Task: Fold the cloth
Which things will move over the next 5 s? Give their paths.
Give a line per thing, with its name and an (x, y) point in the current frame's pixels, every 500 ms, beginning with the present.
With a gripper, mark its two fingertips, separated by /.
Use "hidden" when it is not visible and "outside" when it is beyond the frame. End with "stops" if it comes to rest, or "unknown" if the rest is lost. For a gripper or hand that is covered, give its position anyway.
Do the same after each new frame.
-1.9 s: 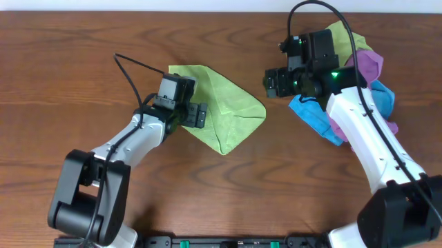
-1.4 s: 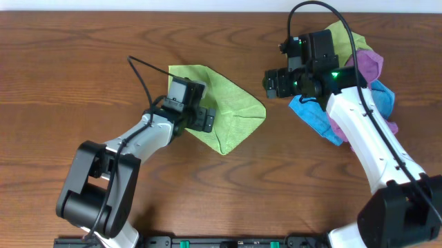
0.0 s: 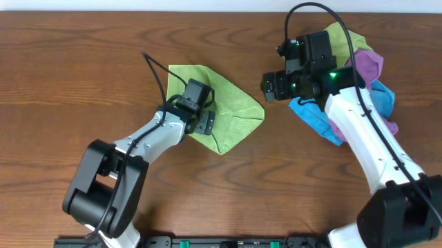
light green cloth with white tag: (215, 107) (215, 107) (215, 107) (215, 107) (215, 107) (213, 110) (212, 112) (210, 114) (209, 116) stops
robot's left gripper: (179, 113)/(206, 120) (180, 113)/(205, 120) (182, 110)/(206, 116) (179, 111)/(201, 116) (181, 115)/(195, 118) (184, 121)/(187, 122) (181, 133)/(186, 134) (176, 149)/(187, 151) (164, 166)/(176, 168) (172, 138)/(188, 140) (181, 132)/(190, 133)
robot's right gripper: (261, 85)/(290, 81) (261, 86)/(289, 81) (261, 86)/(289, 81) (261, 86)/(289, 81) (261, 86)/(289, 81) (261, 86)/(289, 81) (264, 86)/(282, 83) (244, 102)/(254, 98) (237, 103)/(248, 98) (237, 102)/(247, 97) (236, 109)/(248, 103)

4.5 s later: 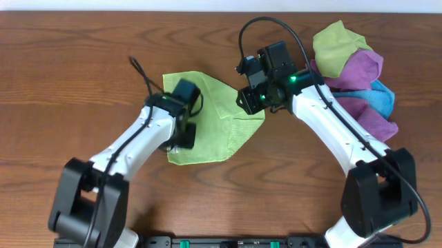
robot's left gripper: (172, 138)/(188, 140) (181, 132)/(190, 133) (170, 127)/(186, 127) (167, 119)/(186, 117) (171, 112)/(191, 111) (171, 111)/(192, 109) (171, 111)/(192, 109) (171, 111)/(192, 110) (166, 119)/(186, 118) (165, 133)/(175, 133) (168, 164)/(177, 164)
robot's right gripper: (237, 102)/(247, 97) (236, 109)/(248, 103) (233, 122)/(245, 115) (234, 125)/(247, 117) (237, 132)/(250, 123) (243, 148)/(256, 140) (251, 168)/(264, 161) (237, 141)/(251, 133) (235, 105)/(251, 94) (237, 76)/(255, 64) (235, 72)/(254, 60)

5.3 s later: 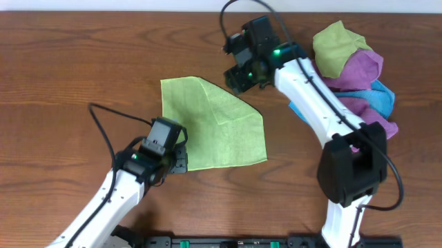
robot's left gripper: (173, 157)/(184, 156) (170, 165)/(186, 163) (166, 165)/(188, 163) (166, 165)/(188, 163) (166, 166)/(188, 163) (164, 170)/(186, 167) (164, 172)/(185, 169) (164, 172)/(187, 169) (154, 159)/(180, 155) (151, 159)/(178, 154) (156, 158)/(183, 154)
robot's right gripper: (224, 85)/(241, 74) (222, 106)/(237, 93) (217, 119)/(229, 105) (218, 124)/(228, 111) (222, 120)/(222, 120) (216, 103)/(216, 103) (239, 75)/(252, 67) (254, 87)/(283, 76) (256, 90)/(288, 80) (271, 121)/(302, 114) (292, 137)/(330, 130)

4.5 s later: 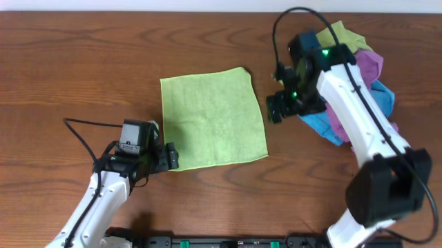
light green cloth with white tag: (212, 119) (212, 119) (212, 119) (212, 119) (212, 119) (212, 119) (212, 119) (214, 117) (213, 101) (213, 95) (212, 92)
robot's left gripper: (151, 159)/(178, 154) (156, 158)/(183, 154) (151, 163)/(174, 155) (152, 163)/(171, 153) (161, 167)/(176, 156) (166, 168)/(178, 158) (171, 165)/(171, 165) (170, 148)/(171, 148) (164, 104)/(164, 104) (161, 87)/(161, 86) (164, 79)/(165, 79)
robot's right gripper: (271, 121)/(302, 114) (292, 137)/(330, 130) (275, 149)/(298, 150) (262, 152)/(280, 154) (259, 151)/(274, 154) (254, 151)/(265, 153) (261, 156)/(261, 156) (263, 141)/(263, 141) (260, 104)/(260, 104) (254, 77)/(254, 77) (253, 77)/(253, 77)

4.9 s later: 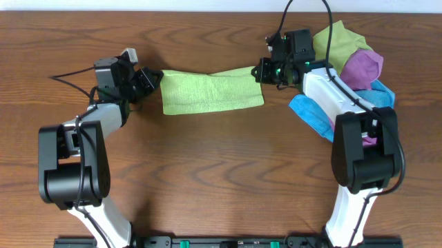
robot's left gripper: (162, 74)/(163, 74) (169, 91)/(169, 91) (168, 93)/(168, 93) (159, 90)/(173, 82) (164, 81)/(185, 80) (167, 84)/(187, 82) (159, 85)/(179, 85) (174, 93)/(175, 93) stops
robot's right gripper: (253, 73)/(253, 73) (257, 89)/(257, 89) (258, 91)/(262, 92) (253, 89)/(273, 91) (262, 86)/(287, 89) (261, 94)/(288, 99) (265, 92)/(291, 96) (265, 91)/(291, 95) (265, 91)/(291, 95) (264, 93)/(290, 97) (260, 87)/(275, 91)

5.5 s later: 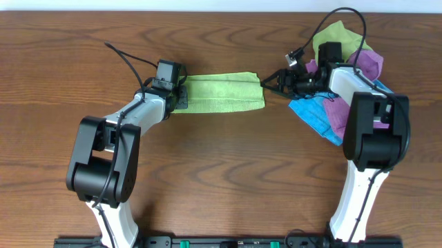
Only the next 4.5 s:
light green cloth with white tag: (215, 93) (215, 93) (214, 94) (203, 94) (200, 95) (197, 95) (190, 95) (185, 94) stops
robot's left gripper: (174, 97)/(174, 97) (174, 97)/(174, 97) (174, 98)/(174, 98) (174, 98)/(175, 98) (177, 101)/(178, 101) (145, 86)/(146, 86) (92, 97)/(92, 97) (100, 98)/(100, 97) (100, 97)/(101, 97) (96, 101)/(105, 97)
robot's right gripper: (262, 84)/(272, 90) (247, 89)/(256, 93) (254, 93)/(254, 93) (224, 90)/(224, 90) (216, 90)/(216, 90) (212, 81)/(212, 81) (189, 87)/(189, 87) (179, 94)/(179, 94) (164, 103)/(179, 93) (174, 106)/(202, 91)

